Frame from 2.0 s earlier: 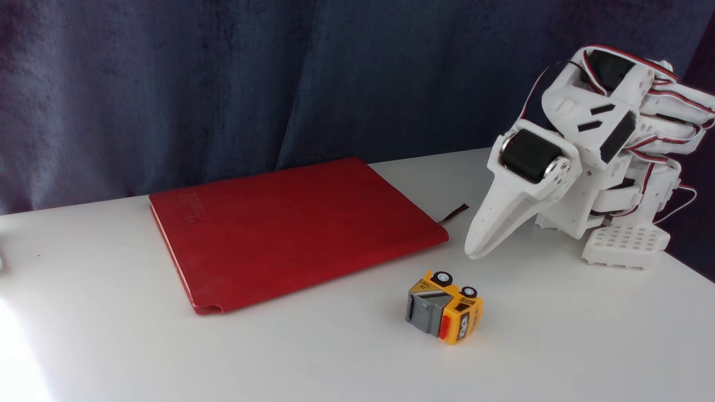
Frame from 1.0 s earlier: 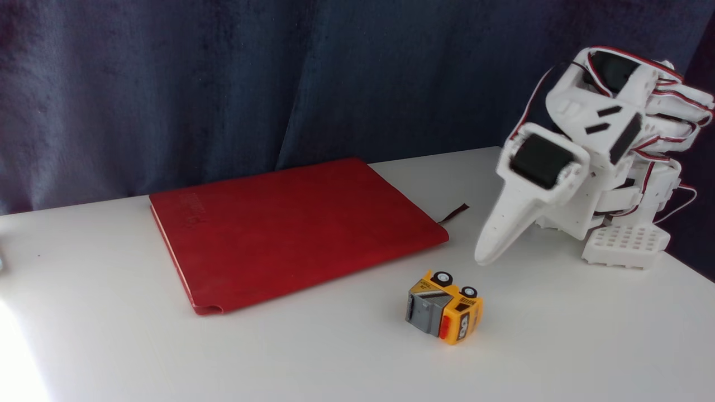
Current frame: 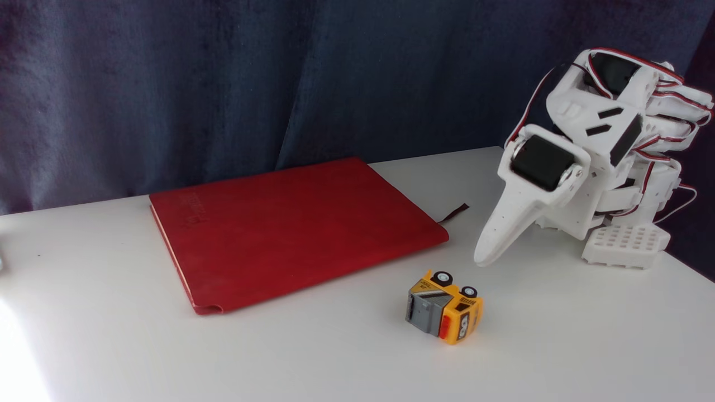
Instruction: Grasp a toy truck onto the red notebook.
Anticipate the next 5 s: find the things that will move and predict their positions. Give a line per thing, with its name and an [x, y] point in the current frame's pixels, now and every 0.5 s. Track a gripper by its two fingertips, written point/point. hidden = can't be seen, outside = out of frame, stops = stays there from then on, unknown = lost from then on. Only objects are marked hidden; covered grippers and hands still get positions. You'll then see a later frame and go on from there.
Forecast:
yellow toy dump truck: [445, 308] [445, 308] [445, 308] [445, 308] [445, 308] [445, 308] [445, 308] [456, 297] [448, 166] [387, 128] [384, 165]
gripper: [477, 257]/[477, 257] [505, 214]/[507, 205] [533, 272]/[541, 287] [460, 267]/[441, 275] [463, 275]/[440, 286] [481, 281]/[452, 320] [455, 293]/[432, 335] [453, 296]/[446, 310] [484, 182]/[480, 189] [369, 137]/[357, 141] [375, 172]/[365, 179]

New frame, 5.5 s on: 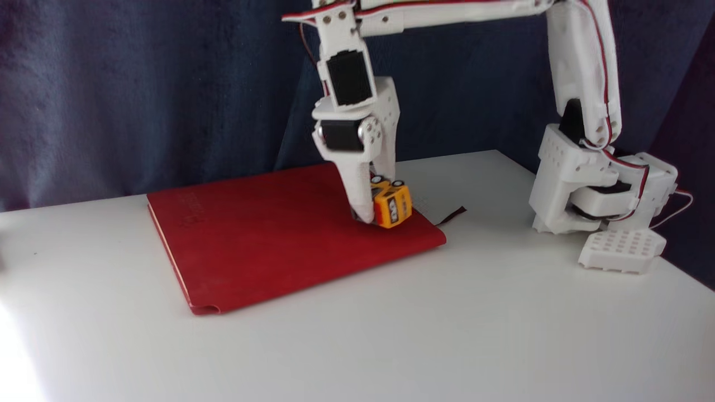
gripper: [380, 203]/[372, 213] [367, 208]/[359, 218] [367, 204]/[354, 219] [382, 178]/[369, 192] [465, 155]/[462, 160] [534, 245]/[536, 246] [523, 229]/[523, 227] [499, 239]/[498, 237] [472, 244]/[470, 242] [468, 249]/[467, 247] [465, 245]/[465, 245]

